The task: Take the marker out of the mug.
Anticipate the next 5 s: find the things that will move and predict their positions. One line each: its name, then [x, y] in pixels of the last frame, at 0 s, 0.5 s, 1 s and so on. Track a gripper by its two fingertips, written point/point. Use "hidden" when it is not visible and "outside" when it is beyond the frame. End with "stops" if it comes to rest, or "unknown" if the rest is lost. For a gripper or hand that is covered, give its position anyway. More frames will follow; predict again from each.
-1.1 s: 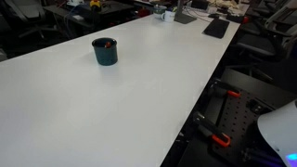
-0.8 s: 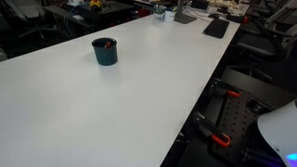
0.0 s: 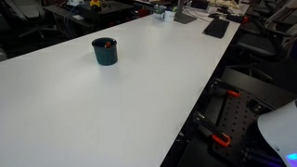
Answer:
gripper: outside outside outside outside outside outside [110, 2]/[89, 4] [109, 13]/[90, 16] [108, 23]/[92, 27] [107, 30]/[94, 35] [110, 34]/[99, 39]

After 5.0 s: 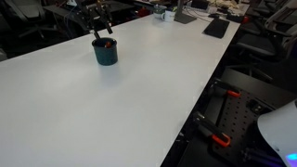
marker with orange-red cap: [105, 52] [105, 52] [105, 52] [107, 52] [108, 51] [108, 45] [107, 31] [109, 20] [117, 23] [122, 32] [124, 42]
gripper: [110, 34]/[99, 39] [114, 37]/[104, 42] [112, 41]/[104, 46] [111, 44]/[108, 46] [112, 45]/[109, 46] [112, 37]/[109, 39] [110, 23]/[106, 25] [111, 11]/[107, 12] [119, 15]/[116, 16] [128, 24]/[125, 26] [129, 33]/[126, 34]

